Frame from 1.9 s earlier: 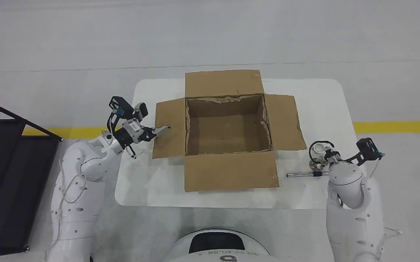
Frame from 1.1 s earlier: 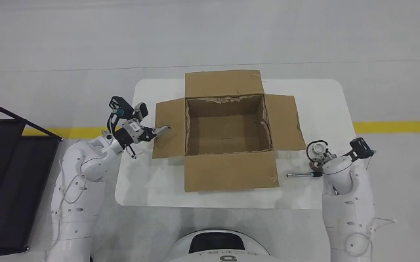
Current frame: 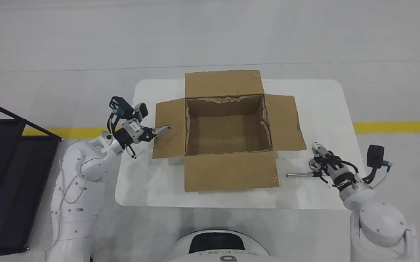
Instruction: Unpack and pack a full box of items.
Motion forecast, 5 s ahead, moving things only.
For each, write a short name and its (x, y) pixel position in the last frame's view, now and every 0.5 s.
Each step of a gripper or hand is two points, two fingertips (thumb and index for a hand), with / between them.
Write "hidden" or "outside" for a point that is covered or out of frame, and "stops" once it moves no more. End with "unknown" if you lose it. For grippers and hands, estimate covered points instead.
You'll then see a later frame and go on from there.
small L-shaped metal fitting: (316, 148) (297, 124) (240, 110) (232, 125) (227, 127) stops
robot's right gripper: (319, 148)/(320, 149) (305, 115)/(306, 115) (237, 105)/(238, 106) (231, 122)/(233, 122) (222, 123)/(230, 124) (230, 110)/(244, 113) (306, 128)/(311, 136) (310, 128)/(317, 145) (333, 134)/(350, 156) (326, 142)/(337, 152) (319, 145)/(326, 151)

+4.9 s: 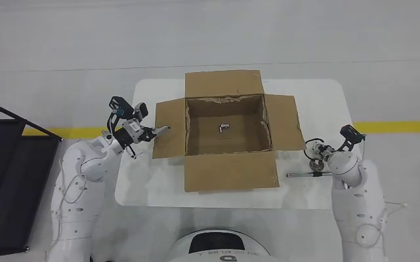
silver metal ring: (318, 148) (325, 140) (333, 131) (307, 129) (273, 129) (240, 128) (245, 132) stops
robot's right gripper: (319, 145)/(328, 153) (325, 146)/(325, 146) (332, 130)/(332, 131) (339, 129)/(338, 129) (259, 121)/(260, 121) (237, 126)/(237, 126) (235, 120)/(246, 121) (299, 121)/(305, 126) (316, 120)/(324, 134) (313, 158)/(342, 169) (308, 159)/(333, 167)

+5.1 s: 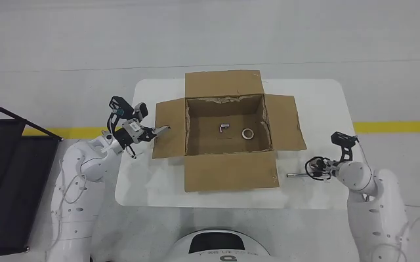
round metal flange: (316, 164) (316, 164) (317, 163) (325, 145) (327, 139) (297, 125) (237, 118) (235, 125) stops
robot's right gripper: (310, 158)/(333, 166) (310, 159)/(325, 164) (314, 159)/(321, 161) (326, 140)/(331, 142) (331, 139)/(336, 141) (290, 118)/(296, 117) (231, 117)/(237, 114) (231, 121)/(236, 119) (230, 119)/(235, 117) (235, 117)/(240, 116) (232, 116)/(244, 114)

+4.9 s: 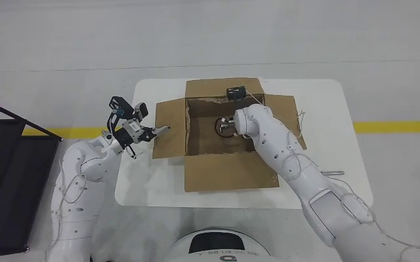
metal rod with black band: (316, 174) (316, 174) (316, 174) (316, 174) (316, 174) (316, 173) (318, 171) (320, 168) (318, 155) (313, 136) (287, 127)
robot's right gripper: (233, 118)/(244, 117) (244, 103)/(260, 103) (303, 124)/(323, 128) (312, 161)/(328, 171) (304, 168)/(317, 179) (306, 168)/(319, 179) (309, 168)/(320, 178) (315, 169)/(317, 171) (322, 143)/(324, 145) (309, 124)/(310, 125) (286, 121)/(287, 122)

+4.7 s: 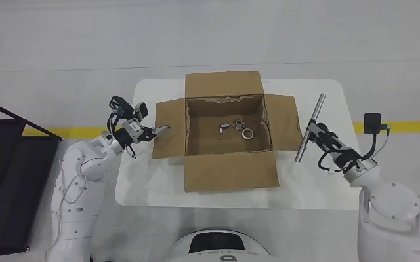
metal rod with black band: (310, 128) (272, 127) (233, 125) (229, 132) (227, 136) stops
robot's right gripper: (309, 124)/(310, 125) (250, 116)/(252, 116) (221, 118)/(223, 117) (224, 129)/(226, 127) (222, 132)/(225, 130) (211, 120)/(243, 105) (218, 120)/(253, 108) (305, 105)/(315, 120) (305, 109)/(291, 126) (296, 107)/(277, 119) (250, 110)/(252, 124)

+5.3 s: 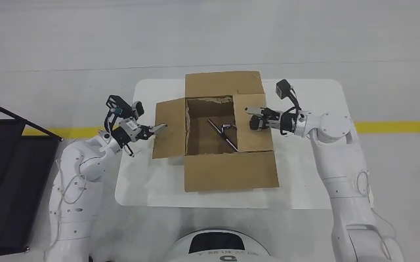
robot's left gripper: (140, 105)/(167, 127) (135, 123)/(160, 143) (137, 106)/(164, 126) (158, 88)/(185, 119) (172, 100)/(194, 130) (175, 104)/(196, 134) (174, 102)/(196, 132) stops
robot's right gripper: (246, 109)/(251, 122) (245, 108)/(251, 122) (245, 108)/(251, 122) (245, 108)/(251, 122) (245, 108)/(251, 122) (245, 108)/(251, 122) (241, 106)/(250, 121) (247, 105)/(250, 118) (263, 67)/(264, 87) (269, 55)/(278, 78) (263, 59)/(267, 85)

